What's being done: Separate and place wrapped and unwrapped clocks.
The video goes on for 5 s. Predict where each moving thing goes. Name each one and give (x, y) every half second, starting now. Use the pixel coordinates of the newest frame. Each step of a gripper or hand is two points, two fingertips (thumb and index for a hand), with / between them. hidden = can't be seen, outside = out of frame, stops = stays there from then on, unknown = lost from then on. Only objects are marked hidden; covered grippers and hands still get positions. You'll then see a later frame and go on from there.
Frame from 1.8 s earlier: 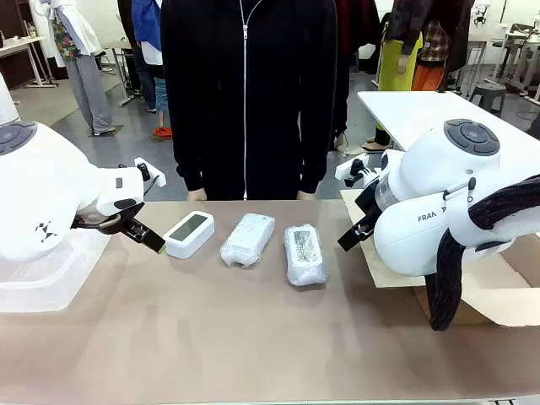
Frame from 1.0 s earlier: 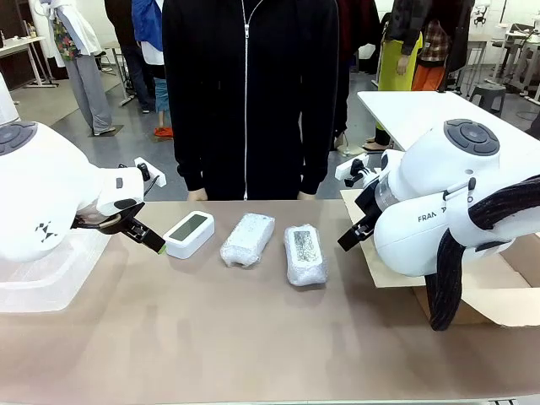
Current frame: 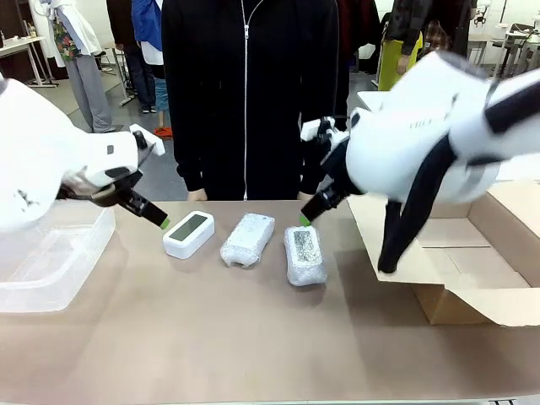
hand on the left: (206, 203)/(200, 208) (206, 203)/(200, 208) (206, 203)/(200, 208) (206, 202)/(199, 207) (206, 198)/(195, 201) (207, 184)/(189, 200) (211, 176)/(186, 200) (212, 174)/(187, 197) stops
hand on the right: (299, 204)/(304, 210) (299, 204)/(304, 210) (300, 204)/(305, 210) (299, 204)/(304, 210) (298, 203)/(303, 209) (302, 201)/(307, 208) (310, 201)/(316, 208) (311, 203)/(316, 210) (310, 206)/(315, 212) (308, 207)/(313, 213) (305, 205)/(310, 211)
robot's left gripper: (164, 225)/(136, 208) (139, 198)/(115, 182) (95, 191)/(70, 179) (72, 198)/(50, 182) (68, 200)/(48, 182) (68, 200)/(48, 182) (68, 200)/(48, 182) (68, 200)/(48, 182) (68, 200)/(48, 182) (75, 201)/(55, 183) (148, 201)/(123, 186)
robot's right gripper: (331, 205)/(304, 223) (337, 186)/(317, 198) (360, 186)/(347, 211) (384, 172)/(372, 196) stops

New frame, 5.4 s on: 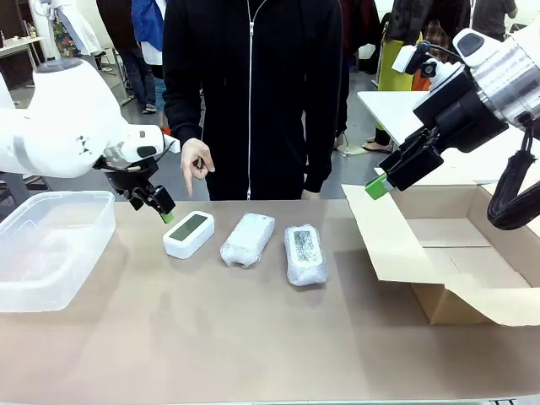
white digital clock: (189, 234) (189, 234) (189, 234) (189, 234) (189, 234) (189, 234) (188, 233) (187, 225) (177, 187) (166, 186) (167, 189)
hand on the left: (213, 171)/(191, 197) (214, 171)/(193, 197) (214, 172)/(195, 197) (213, 173)/(196, 198) (213, 173)/(195, 199) (212, 174)/(195, 199) (212, 173)/(194, 198) (207, 150)/(198, 146) (205, 191)/(197, 196) (206, 199)/(199, 201) (207, 199)/(200, 201)
robot's left gripper: (167, 218)/(140, 205) (183, 231)/(157, 219) (199, 233)/(172, 223) (198, 236)/(173, 225) (197, 241)/(173, 228) (197, 242)/(175, 229) (194, 241)/(179, 232) (195, 234)/(176, 223) (189, 195)/(165, 186) (178, 195)/(152, 183) (179, 195)/(154, 184)

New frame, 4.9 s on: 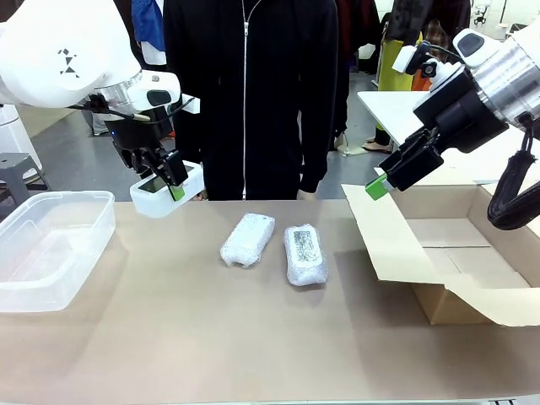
white digital clock: (167, 189) (167, 188) (167, 188) (114, 167) (26, 181) (11, 216) (23, 238) (29, 245) (35, 248) (46, 262) (46, 262)
robot's left gripper: (179, 196)/(153, 185) (179, 195)/(154, 184) (179, 195)/(154, 184) (142, 174)/(113, 167) (36, 178)/outside (26, 219)/outside (37, 245)/(7, 241) (42, 249)/(13, 245) (47, 248)/(16, 246) (49, 247)/(13, 245) (49, 231)/(12, 230)

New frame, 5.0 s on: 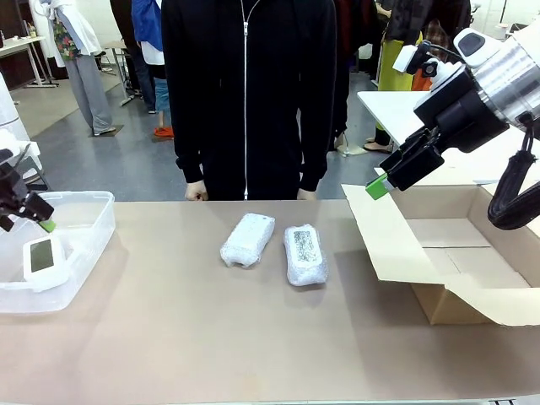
hand on the right: (299, 204)/(304, 210) (299, 204)/(304, 210) (299, 204)/(304, 210) (299, 204)/(304, 210) (299, 204)/(304, 210) (299, 204)/(304, 210) (299, 204)/(304, 210) (300, 204)/(305, 210) (300, 204)/(305, 210) (300, 202)/(305, 208) (274, 147)/(286, 156)
robot's left gripper: (49, 231)/(12, 230) (51, 199)/(8, 200) (39, 189)/outside (32, 192)/outside (33, 189)/outside (33, 189)/outside (55, 187)/(13, 184) (124, 183)/(95, 174) (116, 194)/(99, 180) (109, 201)/(93, 184) (109, 200)/(93, 183)

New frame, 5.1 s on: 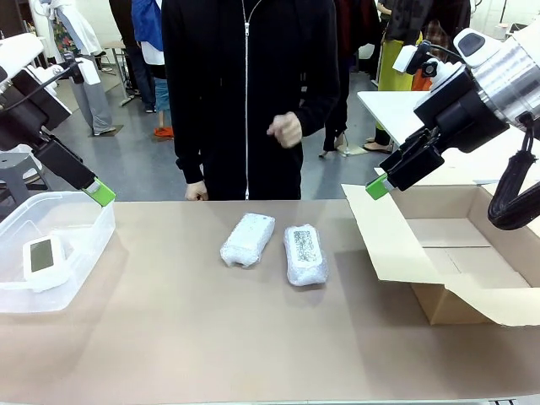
hand on the left: (207, 200)/(199, 202) (196, 199)/(189, 201) (191, 199)/(183, 200) (197, 200)/(189, 201) (200, 200)/(192, 202) stops
hand on the right: (267, 133)/(281, 143) (249, 147)/(265, 166) (235, 159)/(253, 185) (238, 160)/(257, 187) (239, 160)/(257, 188) (242, 159)/(259, 187) (239, 159)/(256, 188) (239, 160)/(256, 189) (238, 159)/(255, 188) outside outside
robot's right gripper: (385, 170)/(371, 193) (385, 170)/(371, 193) (385, 170)/(371, 193) (385, 170)/(371, 193) (385, 170)/(371, 193) (358, 174)/(329, 186) (320, 212)/(280, 220) (324, 211)/(282, 215) (323, 211)/(282, 216) (309, 214)/(267, 218) (267, 231)/(227, 225)

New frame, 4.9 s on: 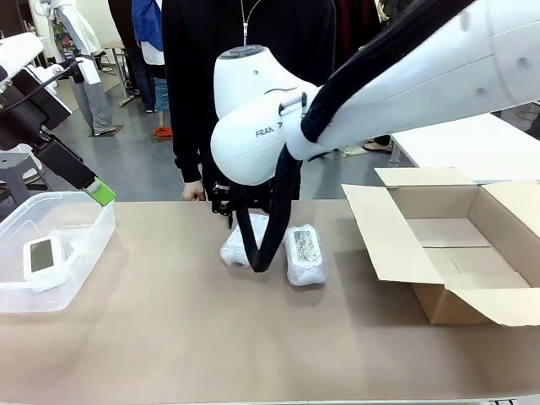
bubble-wrapped clock: (248, 240) (248, 240) (248, 240) (248, 240) (248, 240) (248, 240) (248, 240) (248, 240) (246, 240) (245, 231) (245, 191)
hand on the right: outside outside outside outside outside outside outside outside outside (266, 122)/(273, 135) (301, 197)/(306, 200)
robot's right gripper: (272, 229)/(231, 225) (265, 236)/(229, 223) (265, 239)/(231, 225) (264, 237)/(230, 227) (265, 235)/(231, 227) (268, 237)/(235, 229) (264, 240)/(232, 232) (265, 241)/(234, 232) (259, 241)/(237, 235) (260, 236)/(233, 229) (265, 188)/(233, 183)

